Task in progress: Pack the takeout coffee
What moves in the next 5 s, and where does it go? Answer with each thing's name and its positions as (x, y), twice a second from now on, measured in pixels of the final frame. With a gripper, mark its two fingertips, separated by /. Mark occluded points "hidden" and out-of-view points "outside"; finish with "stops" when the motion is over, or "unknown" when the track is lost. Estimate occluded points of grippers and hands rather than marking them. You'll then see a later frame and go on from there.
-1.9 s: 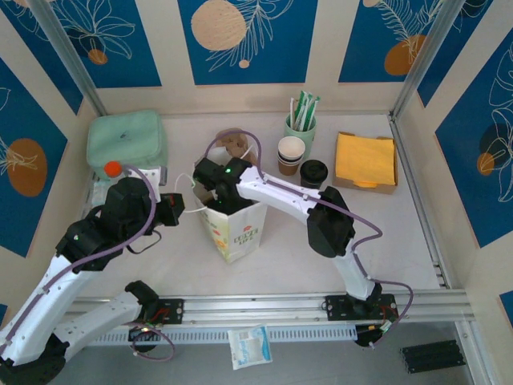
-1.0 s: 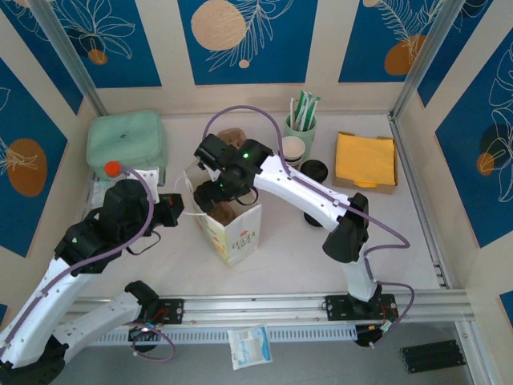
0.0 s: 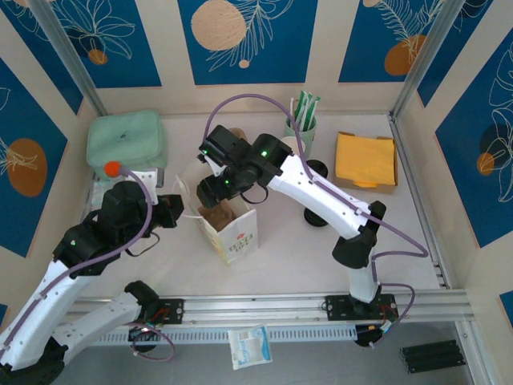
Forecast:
robot's left gripper: (179, 197)/(182, 197) (170, 194)/(186, 194) (162, 186)/(189, 186) (155, 169)/(187, 170) (181, 153)/(212, 155) (215, 141)/(245, 144) (242, 144)/(272, 149) stops
robot's right gripper: (208, 198)/(227, 188) (212, 202)/(230, 189) (213, 206)/(232, 191) (212, 198)/(233, 183) (254, 158)/(284, 148) (297, 153)/(330, 154) (306, 158)/(333, 163) (304, 163)/(330, 165) (304, 168)/(328, 167) stops

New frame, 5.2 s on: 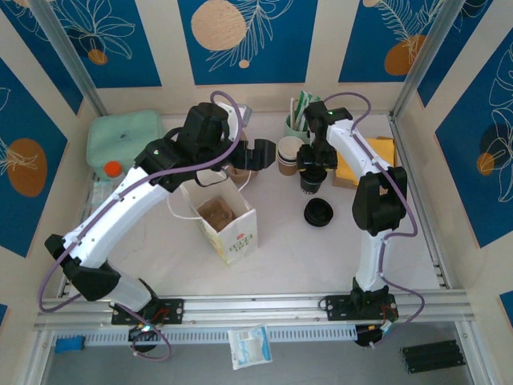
black lidded coffee cup: (313, 176) (310, 179) (298, 176) (288, 181) (286, 158) (281, 135) (264, 141) (240, 163) (220, 182) (216, 194) (215, 204)
robot's left gripper: (243, 146)/(273, 150) (243, 149)/(273, 154) (238, 152)/(268, 157) (220, 154)/(250, 160) (186, 168)/(218, 172) (158, 187)/(192, 188) (147, 195)/(181, 193) (152, 197)/(183, 196) (166, 195)/(181, 195) (177, 196)/(177, 196) (177, 197)/(177, 197)
robot's right gripper: (305, 170)/(325, 169) (304, 173)/(322, 172) (293, 172)/(312, 170) (282, 178)/(302, 174) (283, 155)/(303, 152) (285, 130)/(307, 126) (263, 138)/(284, 132) (223, 169)/(243, 159) (215, 184)/(234, 172) (211, 193)/(230, 182) (208, 203)/(226, 191)

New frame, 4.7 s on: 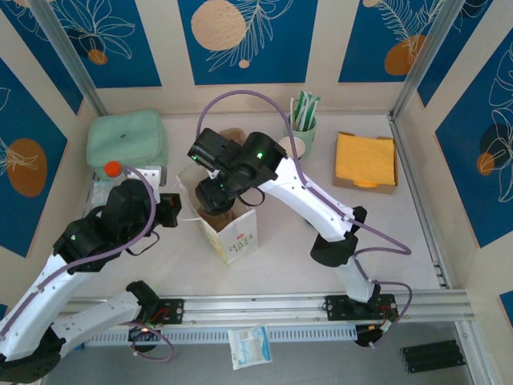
black lidded coffee cup: (215, 199) (215, 207) (215, 209) (215, 210) (216, 212) (216, 213) stops
robot's right gripper: (209, 199)/(228, 187) (209, 206)/(226, 194) (208, 207)/(226, 195) (209, 206)/(227, 195) (209, 213)/(226, 202) (211, 216)/(228, 205) (212, 219)/(229, 208) (215, 224)/(232, 213) stops

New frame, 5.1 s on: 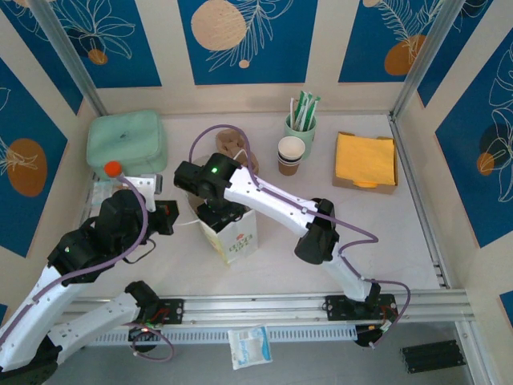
robot's right gripper: (217, 226)/(234, 215) (218, 227)/(234, 216) (222, 227)/(238, 216) (224, 230)/(240, 219) (224, 230)/(240, 219) (224, 231)/(240, 220) (224, 231)/(241, 220) (224, 227)/(240, 216) (220, 220)/(237, 209) (225, 225)/(241, 215) (229, 228)/(244, 217)

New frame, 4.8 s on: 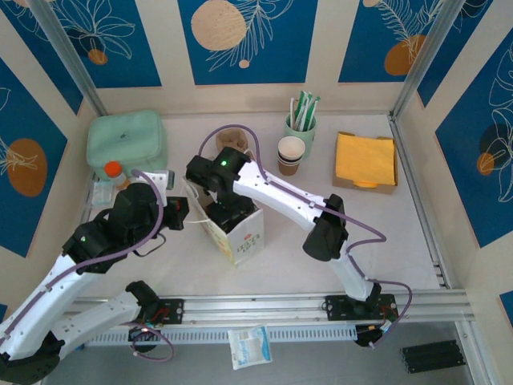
black lidded coffee cup: (227, 218) (229, 220) (230, 221) (230, 221) (230, 219) (227, 205) (231, 179) (267, 162) (296, 179) (302, 216) (298, 223)
robot's right gripper: (227, 227)/(243, 216) (233, 231)/(248, 219) (234, 231)/(249, 220) (234, 231)/(249, 220) (233, 230)/(249, 219) (221, 205)/(238, 195) (230, 177)/(249, 170) (273, 143)/(293, 142) (306, 173)/(325, 175) (299, 216)/(318, 215) (292, 220)/(310, 218)

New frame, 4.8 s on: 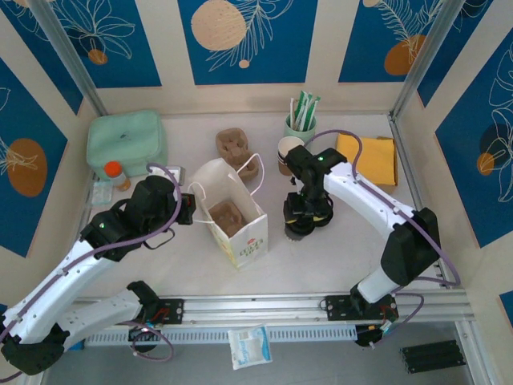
black lidded coffee cup: (298, 223) (297, 223) (296, 223) (294, 223) (304, 186) (298, 154) (249, 161) (229, 190) (224, 202) (226, 211) (228, 217)
robot's right gripper: (294, 220)/(312, 218) (291, 219)/(309, 217) (289, 220)/(308, 217) (288, 218)/(307, 216) (297, 191)/(317, 192) (309, 145)/(330, 147) (253, 161)/(274, 155) (225, 187)/(246, 178) (218, 199)/(237, 188) (220, 210)/(238, 199) (225, 218)/(243, 207)

